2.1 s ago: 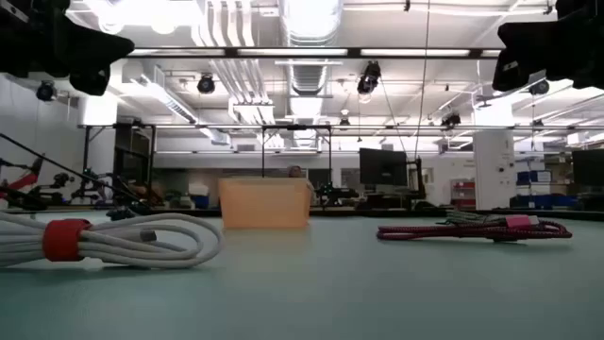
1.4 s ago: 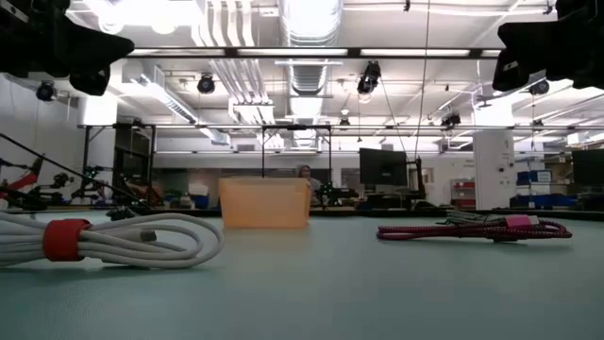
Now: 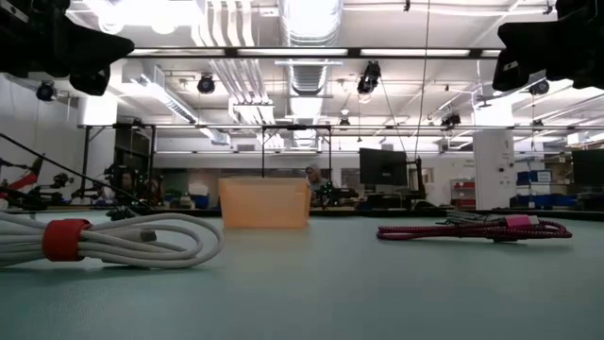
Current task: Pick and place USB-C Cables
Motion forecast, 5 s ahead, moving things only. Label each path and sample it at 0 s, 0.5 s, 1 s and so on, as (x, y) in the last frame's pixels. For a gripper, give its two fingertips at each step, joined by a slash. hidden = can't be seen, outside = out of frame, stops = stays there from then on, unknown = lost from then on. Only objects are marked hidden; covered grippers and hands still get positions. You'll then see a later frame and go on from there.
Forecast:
robot's left gripper: (127, 44)/(127, 44) (127, 40)/(127, 40) outside outside outside outside outside outside outside stops
robot's right gripper: (494, 62)/(494, 62) (494, 61)/(494, 61) (483, 30)/(483, 30) (483, 31)/(483, 31) (463, 57)/(463, 57) (441, 58)/(441, 58) (402, 40)/(402, 40) (392, 105)/(392, 105) (424, 153)/(424, 153) (455, 181)/(455, 181) (451, 189)/(464, 190)

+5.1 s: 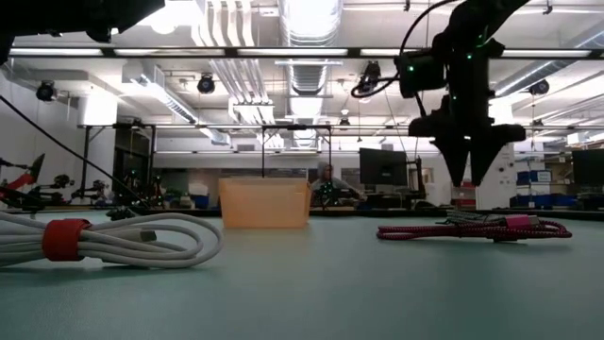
grey braided cable: (475, 218) (475, 218) (475, 218) (475, 218) (471, 216) (446, 186) (364, 132) (329, 102) (308, 80) (291, 88) (274, 95)
robot's right gripper: (454, 195)/(471, 195) (448, 214)/(467, 213) (456, 233)/(474, 230) (460, 231)/(467, 230) (458, 227)/(458, 227) (424, 186)/(425, 187) (343, 117)/(343, 117) (322, 96)/(322, 96) (301, 67)/(302, 67) (278, 90)/(278, 90) (284, 99)/(284, 99)

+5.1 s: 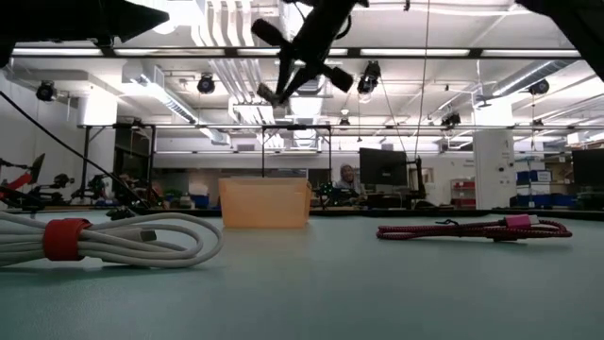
grey braided cable: (271, 96) (269, 114) (267, 131) (269, 145) (271, 155) (267, 162) (266, 169) (269, 176) (269, 181) (268, 187) (266, 200)
robot's left gripper: (167, 15)/(167, 15) (164, 9)/(164, 9) (160, 1)/(160, 1) outside stops
robot's right gripper: (277, 105)/(278, 105) (264, 138)/(265, 138) (273, 148)/(273, 148) (278, 151)/(278, 151) (276, 164)/(277, 164) (274, 164)/(274, 164) (272, 174)/(272, 174) (274, 179)/(275, 179) (278, 190)/(279, 190) (278, 191)/(278, 192) (276, 195)/(277, 195)

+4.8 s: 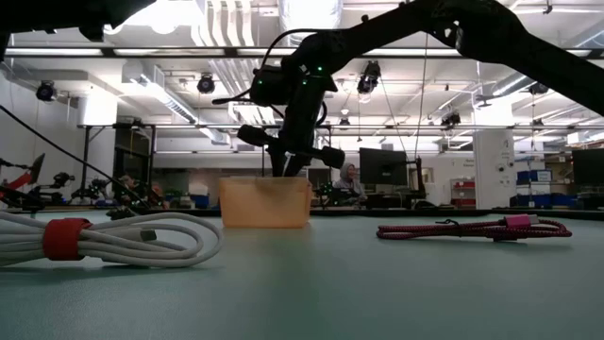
grey braided cable: (269, 193) (261, 212) (258, 219) stops
robot's left gripper: outside outside outside outside outside (157, 6)/(157, 6) (161, 35)/(161, 35) (162, 76)/(162, 76) (182, 83)/(182, 83) (166, 144)/(166, 144) (138, 188)/(138, 188)
robot's right gripper: (278, 195)/(278, 195) (275, 194)/(280, 196) (268, 189)/(279, 194) (250, 134)/(258, 137) (240, 107)/(245, 107) (253, 82)/(255, 82) (284, 67)/(285, 68) (335, 20)/(335, 20) outside outside outside

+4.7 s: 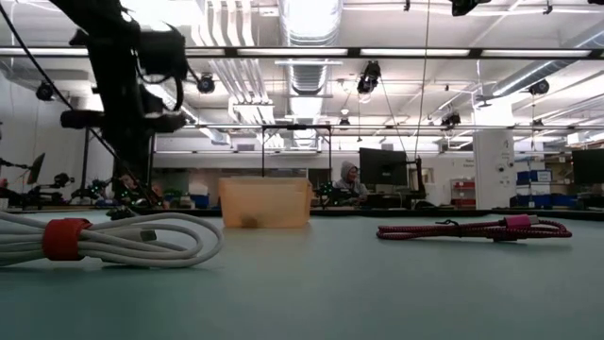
black coiled cable: (131, 214) (131, 214) (131, 214) (131, 214) (131, 214) (131, 214) (130, 214) (125, 213) (123, 205) (152, 173) (200, 129)
robot's left gripper: (144, 172)/(144, 172) (136, 194)/(136, 194) (131, 194)/(142, 195) (124, 196)/(141, 198) (121, 206)/(139, 208) (117, 223)/(135, 225) (123, 226)/(129, 227) (130, 223)/(132, 223) (123, 214)/(126, 215) (152, 183)/(154, 183) (207, 131)/(209, 131)

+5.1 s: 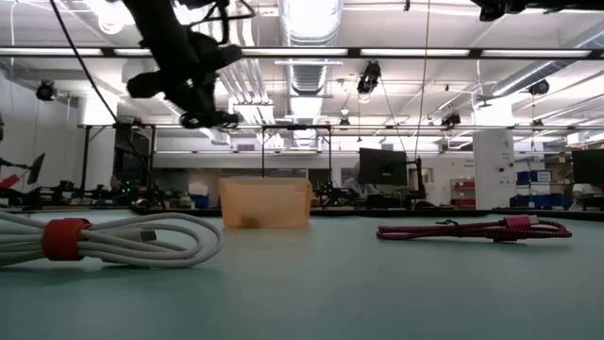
black coiled cable: (210, 120) (240, 123) (270, 127) (272, 146) (275, 165) (275, 170) (274, 170) (274, 171) (277, 177) (267, 196) (265, 211)
robot's left gripper: (218, 124)/(220, 123) (265, 123)/(268, 122) (271, 130)/(274, 130) (267, 139)/(270, 138) (275, 166)/(278, 166) (276, 171)/(278, 171) (275, 171)/(278, 171) (274, 172)/(277, 172) (278, 179)/(281, 179) (275, 196)/(277, 196) (275, 196)/(278, 196)

